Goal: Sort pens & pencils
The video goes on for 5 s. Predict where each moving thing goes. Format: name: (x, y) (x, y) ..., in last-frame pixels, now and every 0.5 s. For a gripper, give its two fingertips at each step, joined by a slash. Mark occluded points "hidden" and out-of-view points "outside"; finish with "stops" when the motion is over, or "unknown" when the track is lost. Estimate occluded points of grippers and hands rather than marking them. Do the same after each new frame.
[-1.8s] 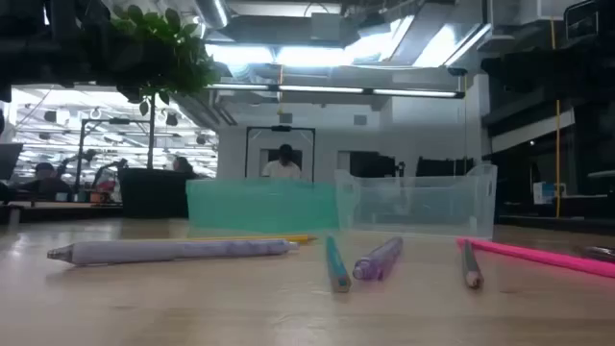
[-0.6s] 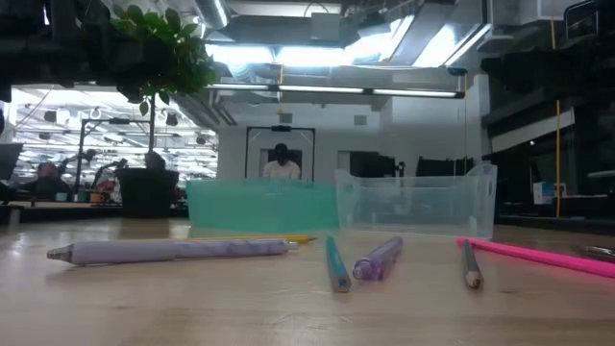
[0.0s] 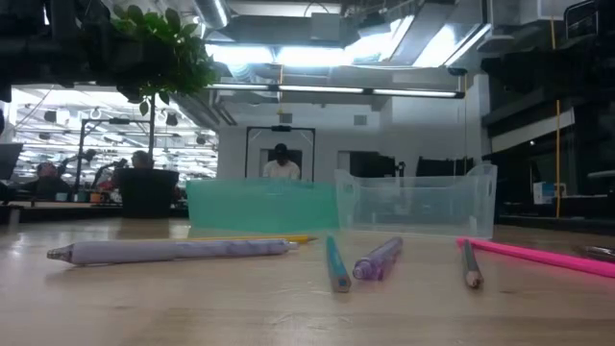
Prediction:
robot's left gripper: (181, 58)/(177, 50) (181, 58)/(177, 50) (181, 58)/(177, 50) (179, 49)/(175, 40) (180, 53)/(176, 44) (181, 53)/(177, 44) outside (159, 25)/(155, 16) (162, 29)/(159, 22) (163, 30)/(161, 24) (157, 39)/(155, 33)
robot's right gripper: (505, 38)/(482, 44) (503, 37)/(481, 42) (529, 9)/(493, 32) outside outside outside outside outside outside outside outside

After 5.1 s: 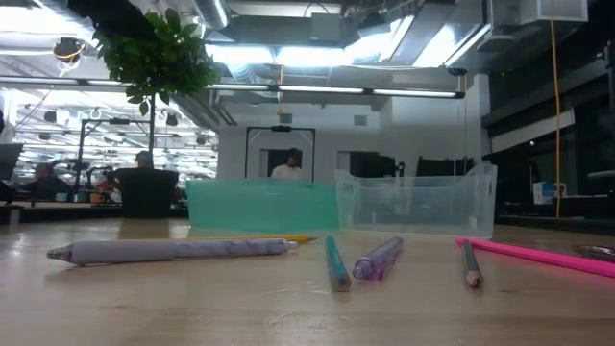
pale grey-blue pen: hidden hidden hidden hidden hidden hidden hidden (562, 98) (516, 140) (438, 210) (421, 224)
robot's left gripper: (156, 40)/(153, 33) (152, 42)/(149, 35) (146, 45)/(142, 36) (146, 45)/(143, 36) (146, 45)/(143, 36) (146, 45)/(143, 36) (146, 45)/(143, 36) (146, 45)/(143, 36) (146, 45)/(142, 36) (143, 49)/(139, 40) (144, 51)/(140, 42)
robot's right gripper: outside outside outside outside outside outside outside outside (496, 91)/(497, 92) (415, 131)/(415, 131) (412, 144)/(412, 144)

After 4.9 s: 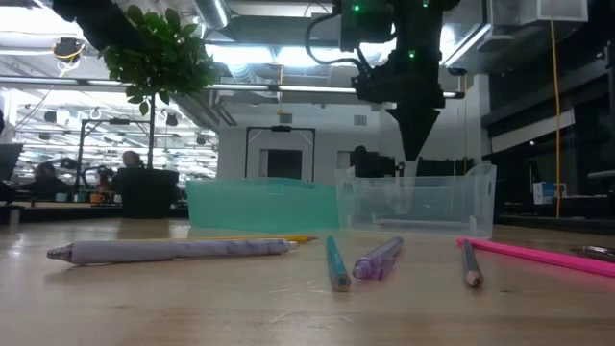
robot's left gripper: (143, 49)/(139, 41) (147, 57)/(143, 49) (139, 66)/(135, 59) (138, 66)/(135, 59) (133, 71)/(130, 64) (132, 80)/(131, 77) (132, 80)/(131, 78) (131, 81)/(130, 79) (128, 83)/(127, 82) (125, 91)/(124, 90) (124, 96)/(122, 95)
robot's right gripper: (413, 144)/(414, 144) (414, 144)/(415, 144) (443, 132)/(446, 135) (464, 97)/(472, 106) (595, 47)/outside outside outside outside outside outside outside

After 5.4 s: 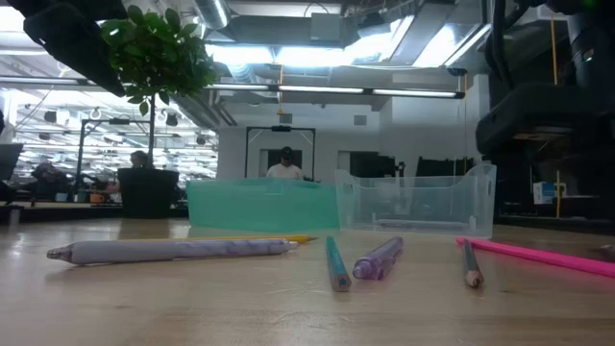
dark brown pen: (610, 253) hidden hidden (467, 127) (428, 161) (413, 199) (402, 225) stops
robot's right gripper: outside outside outside (452, 116)/(457, 116) (403, 140)/(407, 140) (406, 183)/(410, 183) (388, 177)/(399, 178) (362, 98)/(375, 106) (399, 193)/(420, 200) (390, 200)/(414, 206) (406, 208)/(430, 211)

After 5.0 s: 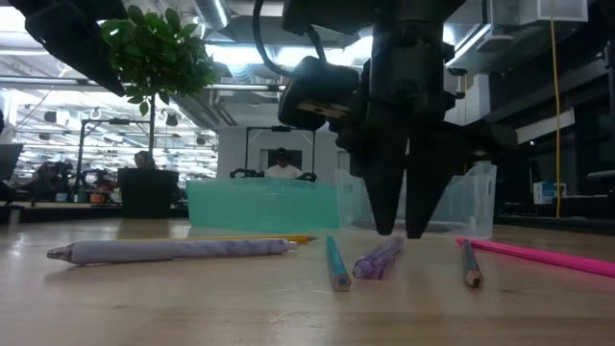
translucent purple pen: (380, 259) (417, 259) (437, 259) (429, 252) (420, 244) (412, 178) (407, 119) (414, 156) (425, 179) (415, 194) (415, 219)
black pencil: (471, 263) (486, 265) (499, 266) (509, 264) (519, 262) stops
robot's right gripper: (405, 209)/(429, 213) (403, 230)/(427, 232) (412, 249)/(437, 249) (408, 228)/(416, 228) (404, 226)/(410, 226) (391, 146)/(396, 147) (373, 109)/(376, 109) (400, 146)/(402, 145) (407, 171)/(410, 169) (397, 174)/(401, 171) (368, 148)/(374, 147)

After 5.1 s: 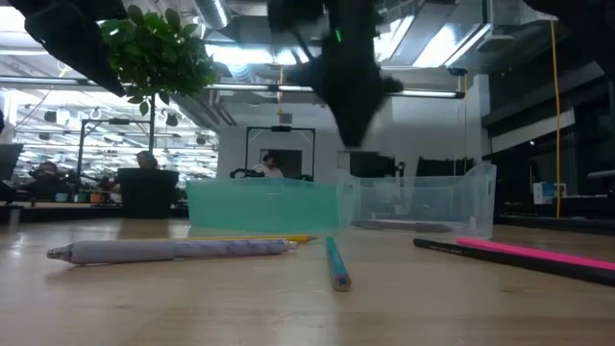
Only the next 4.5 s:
lavender pen with grey grip: (173, 251) (173, 251) (173, 251) (173, 251) (173, 251) (168, 251) (172, 249) (190, 246) (200, 244) (206, 244)
robot's right gripper: (354, 133)/(361, 133) (296, 66)/(304, 78) (231, 155)/(237, 166) (239, 172)/(243, 182) (244, 203)/(247, 209) (244, 218)/(247, 223) (239, 220)/(243, 225) (252, 235)/(258, 239) (262, 249)/(265, 250) (254, 236)/(256, 237)

